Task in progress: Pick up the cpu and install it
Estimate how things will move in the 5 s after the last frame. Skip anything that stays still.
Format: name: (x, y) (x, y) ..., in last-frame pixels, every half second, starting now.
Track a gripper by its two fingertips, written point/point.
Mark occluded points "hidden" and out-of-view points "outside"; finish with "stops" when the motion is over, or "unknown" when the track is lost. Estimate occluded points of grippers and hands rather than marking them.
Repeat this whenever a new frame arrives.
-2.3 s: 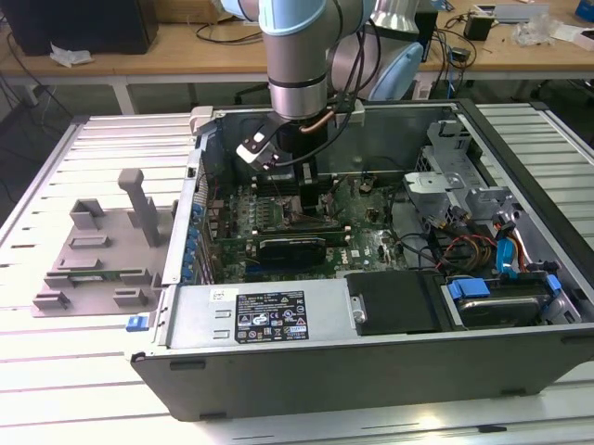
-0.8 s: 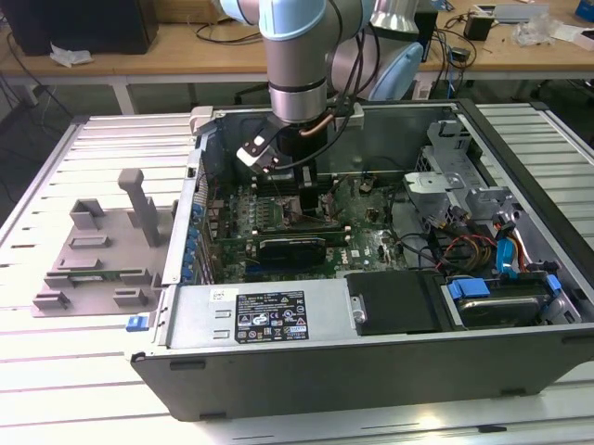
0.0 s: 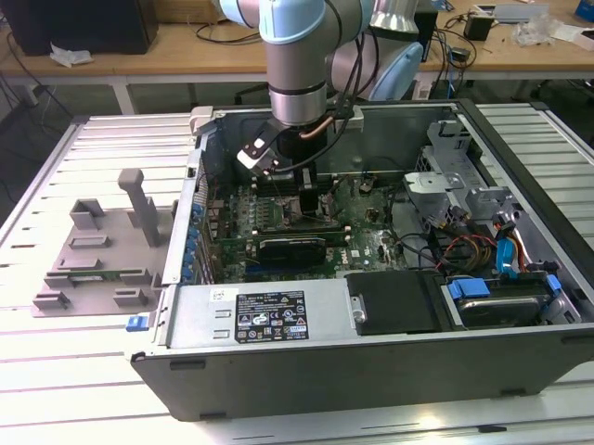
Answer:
gripper: (309, 221)/(306, 203) (309, 221)/(306, 203) (308, 221)/(305, 203) (308, 222)/(305, 205) (308, 222)/(305, 205) (308, 223)/(305, 203) (308, 219)/(305, 199) (308, 213)/(305, 193) (308, 211)/(306, 197) (307, 208)/(306, 201) (307, 204)/(307, 204)

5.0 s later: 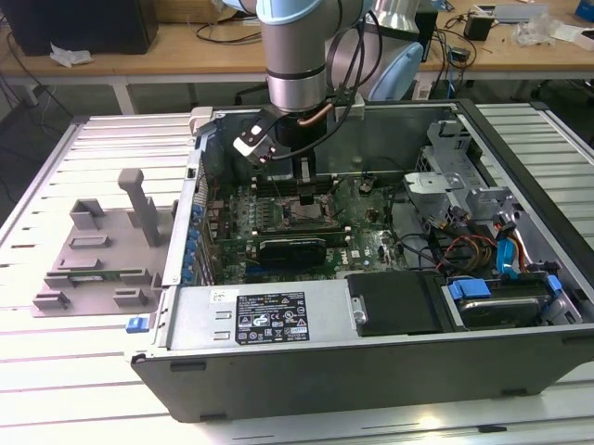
gripper: (307, 204)/(307, 204) (305, 204)/(305, 204) (305, 206)/(305, 206) (306, 208)/(306, 208) (306, 210)/(306, 210) (306, 211)/(306, 211) (306, 211)/(306, 211) (306, 209)/(306, 209) (307, 202)/(306, 202) (307, 186)/(307, 185) (307, 174)/(307, 174)

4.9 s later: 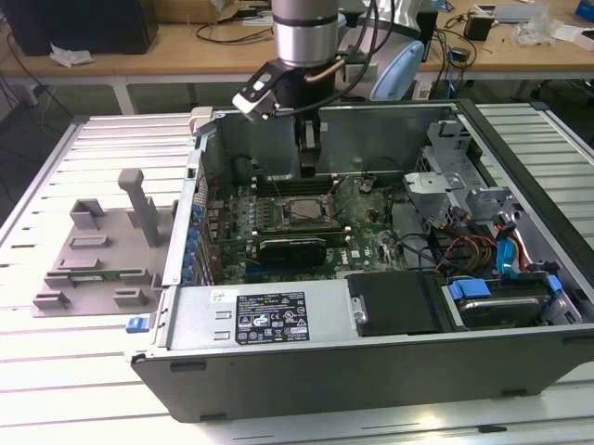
gripper: (307, 176)/(307, 176) (308, 172)/(307, 172) (308, 172)/(308, 172) (308, 172)/(308, 171) (309, 172)/(309, 171) (317, 171)/(317, 171) (333, 171)/(333, 171) (348, 170)/(348, 170) (360, 170)/(360, 170) (365, 170)/(365, 169) (365, 174)/(365, 173)

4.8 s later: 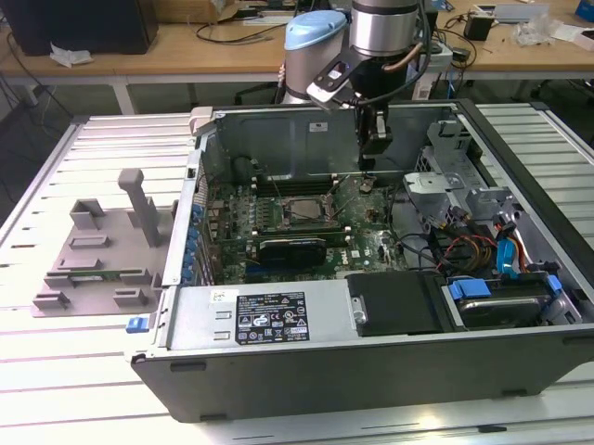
metal CPU socket retention plate: (341, 196) (341, 196) (341, 196) (341, 196) (341, 196) (341, 196) (339, 195) (334, 194) (329, 193) (327, 193) (320, 198)
gripper: (365, 171)/(365, 170) (365, 178)/(365, 178) (365, 183)/(364, 183) (363, 188)/(363, 188) (362, 191)/(362, 191) (362, 191)/(362, 191) (358, 191)/(358, 191) (351, 190)/(351, 190) (341, 190)/(341, 189) (337, 189)/(336, 189) (334, 189)/(334, 189)

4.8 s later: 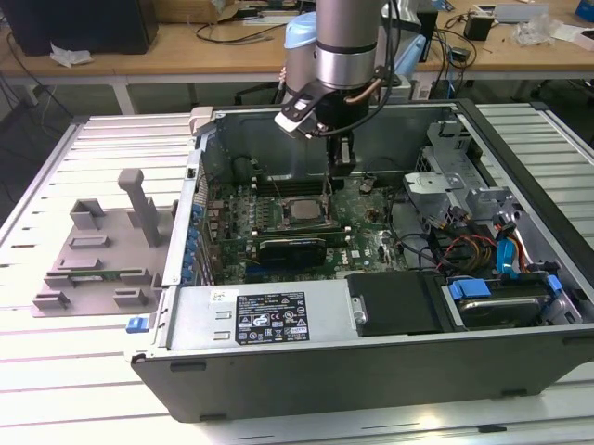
metal CPU socket retention plate: (326, 193) (312, 205) (306, 210) stops
gripper: (335, 189)/(335, 189) (333, 189)/(333, 189) (332, 189)/(332, 189) (328, 190)/(328, 190) (326, 191)/(326, 191) (316, 195)/(316, 195) (312, 199)/(312, 199) stops

